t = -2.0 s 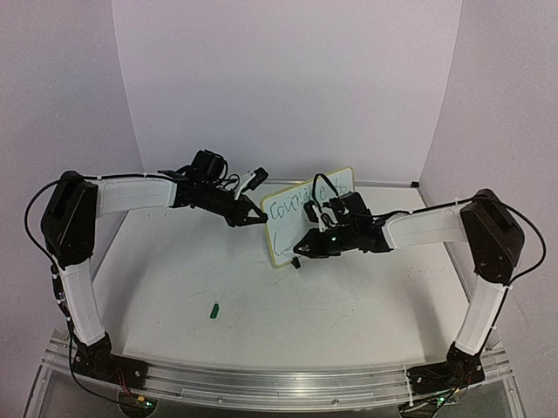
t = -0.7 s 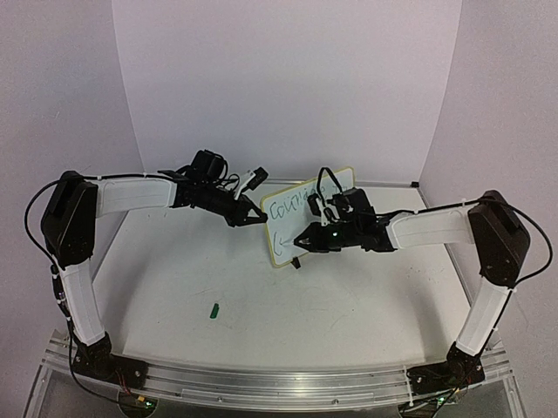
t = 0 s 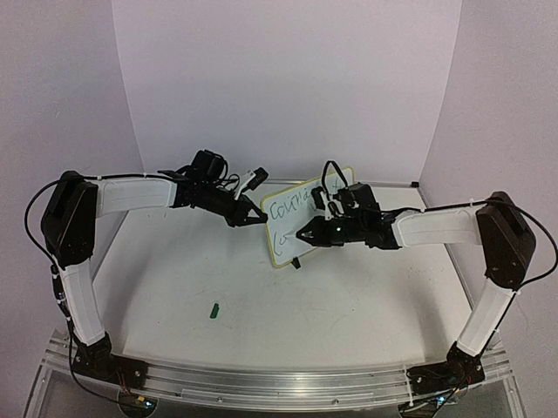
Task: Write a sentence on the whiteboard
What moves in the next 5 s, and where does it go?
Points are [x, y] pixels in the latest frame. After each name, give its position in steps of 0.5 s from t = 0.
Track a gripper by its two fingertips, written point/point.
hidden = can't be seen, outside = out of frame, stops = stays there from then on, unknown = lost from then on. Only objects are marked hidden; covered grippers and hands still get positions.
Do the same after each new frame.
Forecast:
white marker: [300, 234] [296, 238] [298, 245] [302, 249] [308, 237] [307, 235] [307, 235] [307, 241] [309, 238] [309, 233] [310, 237]
right gripper: [296, 233]/[296, 237] [292, 236]/[292, 241] [294, 244]/[294, 248] [299, 247]/[299, 251] [304, 235]/[304, 240] [304, 234]/[304, 238] [303, 234]/[303, 238] [303, 239]/[303, 244] [305, 237]/[305, 241] [305, 231]/[305, 235] [306, 236]/[306, 240]

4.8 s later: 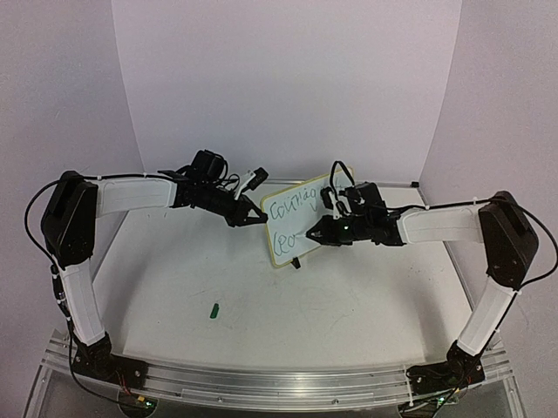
white marker: [310, 234] [311, 241] [316, 237] [317, 233] [315, 234] [315, 234] [316, 224] [317, 222] [318, 228] [319, 233] [321, 235]
right gripper: [306, 233]/[306, 237] [307, 239]/[307, 244] [312, 235]/[312, 239] [314, 231]/[314, 236] [311, 232]/[311, 237] [312, 233]/[312, 237] [313, 222]/[313, 226] [314, 220]/[314, 225] [314, 226]/[314, 230] [316, 231]/[316, 235] [317, 233]/[317, 238]

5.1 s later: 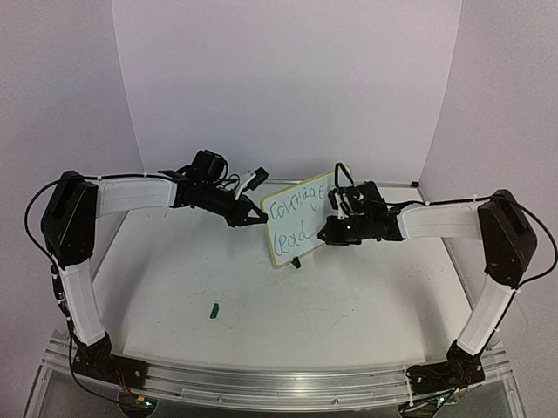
white marker: [321, 235] [328, 221] [334, 227] [332, 223] [330, 229] [332, 229] [332, 226] stops
right gripper: [317, 233]/[317, 238] [325, 219]/[325, 223] [330, 225]/[330, 230] [329, 222]/[329, 226] [327, 227]/[327, 231] [329, 227]/[329, 232] [330, 224]/[330, 228] stops

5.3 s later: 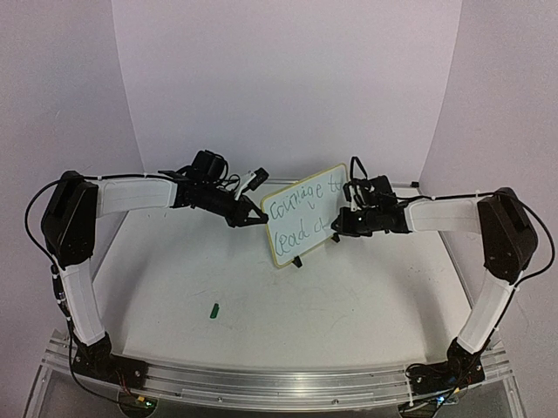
white marker: [334, 226] [334, 219] [334, 213] [336, 214] [337, 216] [338, 220] [342, 226] [344, 226] [344, 222] stops
right gripper: [331, 224]/[331, 228] [330, 217]/[330, 221] [332, 212]/[332, 216] [333, 212]/[333, 217] [334, 215]/[334, 219] [335, 218]/[335, 223] [339, 225]/[339, 229] [342, 224]/[342, 228] [341, 220]/[341, 224] stops

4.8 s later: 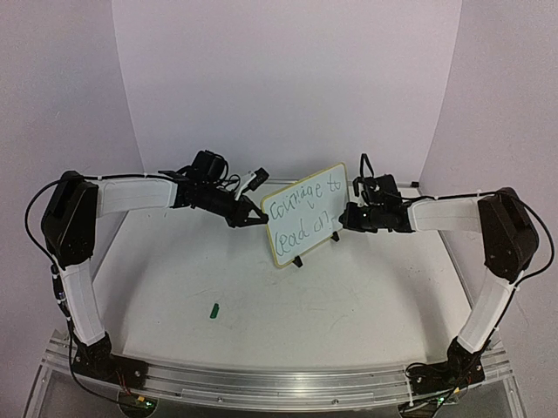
white marker: [342, 219] [342, 218] [343, 218] [371, 203] [372, 206] [365, 222] [356, 237] [353, 244] [352, 247] [352, 249] [350, 253]
left gripper: [268, 217]/[267, 221] [268, 217]/[267, 221] [268, 217]/[267, 221] [268, 218]/[267, 223] [269, 228]/[268, 234] [244, 229]/[243, 235] [216, 271]/[216, 276] [212, 295]/[211, 300] [216, 304]/[214, 310] [218, 309]/[216, 316] [224, 311]/[222, 318]
right gripper: [339, 217]/[339, 221] [339, 216]/[339, 220] [340, 216]/[340, 220] [368, 201]/[368, 206] [369, 204]/[369, 208] [361, 219]/[361, 224] [350, 234]/[350, 239] [347, 242]/[347, 246] [346, 245]/[346, 249] [346, 247]/[346, 252] [344, 251]/[344, 256]

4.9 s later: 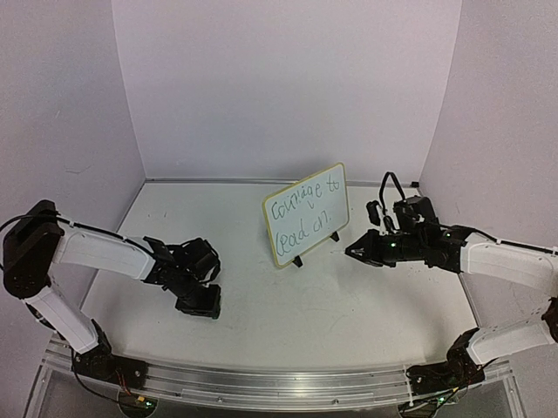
white marker: [351, 251] [343, 263] [334, 275] [328, 284] [327, 286] [326, 290] [325, 292] [324, 293] [320, 301] stops
green marker cap: [214, 311] [244, 310] [273, 308] [293, 308] [296, 312] [296, 313] [298, 313] [300, 313] [301, 320] stops
left gripper: [219, 311]/[216, 318] [246, 310]/[244, 317] [273, 310]/[271, 316] [292, 310]/[290, 316] [294, 314]/[292, 320] [295, 315]/[292, 321] [296, 315]/[294, 321] [298, 315]/[295, 321] [300, 321]/[296, 327] stops
right gripper: [345, 249]/[345, 253] [337, 261]/[339, 265] [330, 273]/[332, 278] [324, 281]/[328, 286] [324, 283]/[327, 289] [323, 287]/[326, 292] [321, 290]/[325, 295] [319, 291]/[323, 297] [313, 302]/[317, 308] [310, 306]/[314, 311] [309, 307]/[313, 312]

